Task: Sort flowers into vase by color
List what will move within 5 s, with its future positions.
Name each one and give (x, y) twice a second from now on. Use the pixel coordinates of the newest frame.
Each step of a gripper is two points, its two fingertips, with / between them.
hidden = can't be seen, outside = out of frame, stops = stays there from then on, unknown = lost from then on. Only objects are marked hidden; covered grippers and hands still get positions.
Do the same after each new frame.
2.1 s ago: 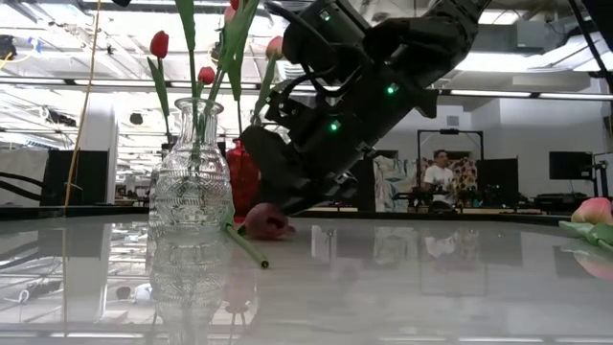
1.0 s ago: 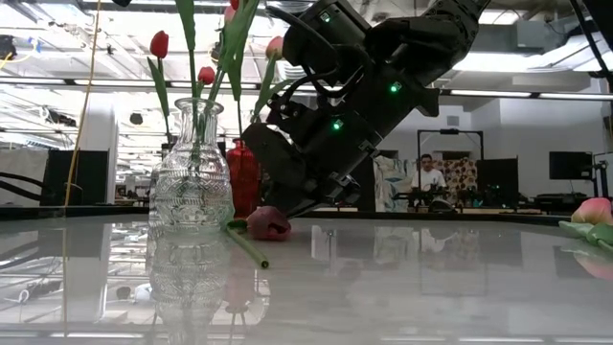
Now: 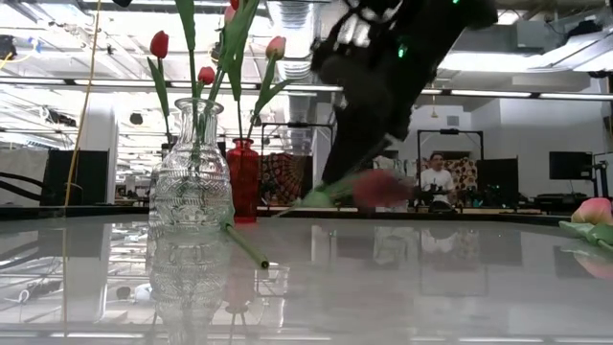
pink tulip: (354, 192) (365, 116) (366, 49) (367, 8) (370, 7) (367, 7) (360, 5) (353, 3) (351, 2) stops
robot's left gripper: outside outside outside outside outside outside outside outside outside/(333, 1) (334, 4)/(334, 7) (334, 5)/(334, 7)
robot's right gripper: (327, 182)/(328, 182) (352, 89)/(352, 90) (368, 7)/(368, 8) outside outside outside outside outside outside outside outside

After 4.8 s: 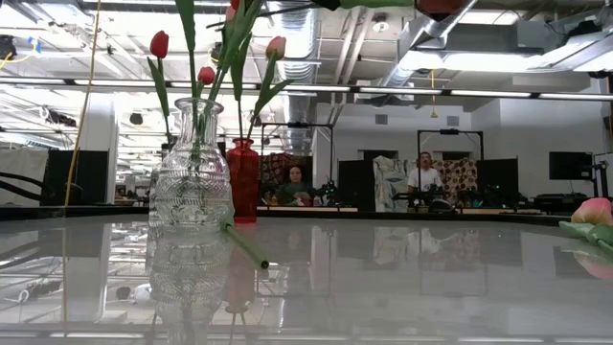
pink tulip: (349, 3) (344, 3) (324, 6) (281, 12) (255, 13) hidden hidden hidden hidden hidden hidden
robot's left gripper: (334, 5)/(334, 7) (334, 5)/(334, 6) (335, 4)/(335, 4) outside outside outside outside outside outside outside outside
robot's right gripper: outside outside outside outside outside outside/(424, 3) (431, 4)/(428, 17) (430, 3)/(428, 17) (430, 3)/(428, 17) (419, 4)/(417, 19) outside

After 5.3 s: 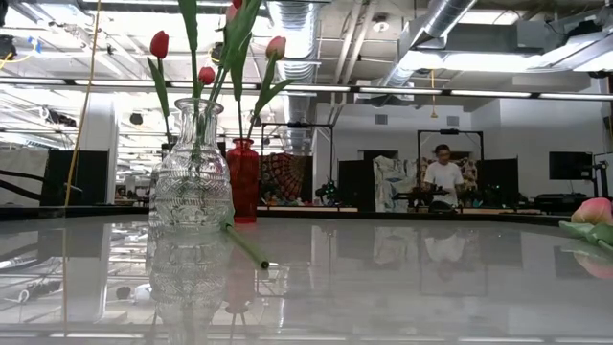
pink tulip: hidden hidden hidden hidden hidden (89, 26) (105, 37) (117, 47) (114, 51) (103, 53) (97, 50)

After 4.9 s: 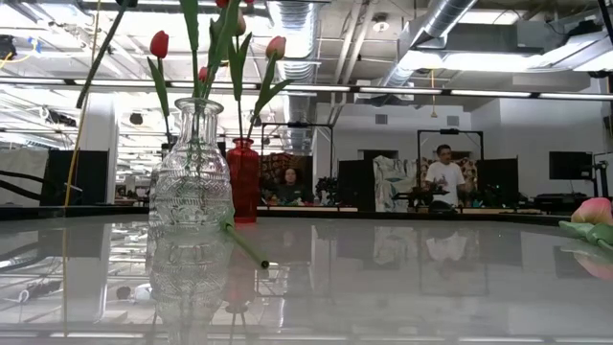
pink tulip: (102, 52) (78, 41) (63, 34) hidden hidden hidden hidden hidden hidden hidden hidden

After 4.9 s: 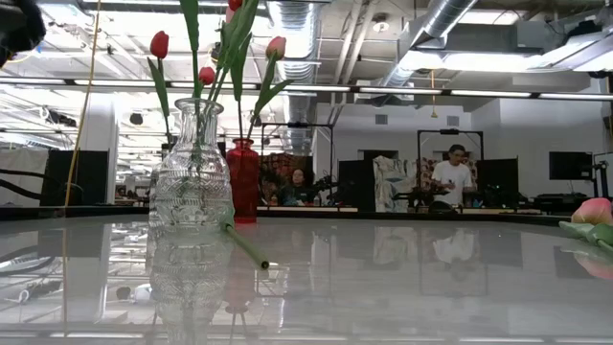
red tulip: (235, 235) (235, 235) (235, 235) (235, 235) (235, 235) (235, 235) (235, 235) (239, 236) (242, 233) (245, 229) (252, 228)
robot's right gripper: outside (314, 47)/(322, 77) (248, 180)/(267, 192) (204, 193)/(226, 193) (225, 207)/(247, 206) (227, 210)/(250, 209) (224, 215)/(248, 216) (237, 238)/(260, 233) (257, 241)/(276, 234) (274, 243)/(281, 240) (286, 233)/(287, 233)

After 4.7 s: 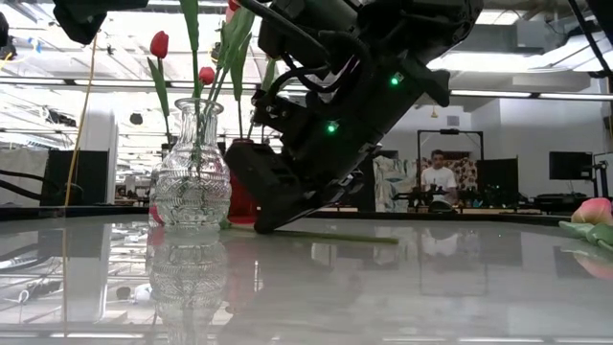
red tulip: (246, 228) (255, 228) (265, 225) (276, 205) (293, 155) (310, 105) (326, 58) (331, 24) hidden hidden hidden
robot's right gripper: (278, 242)/(280, 241) (291, 232)/(291, 232) (302, 235)/(302, 235) (334, 205)/(335, 205) (361, 139)/(361, 139) (386, 89)/(386, 89) (398, 42)/(398, 42) (412, 7)/(413, 7) outside outside outside

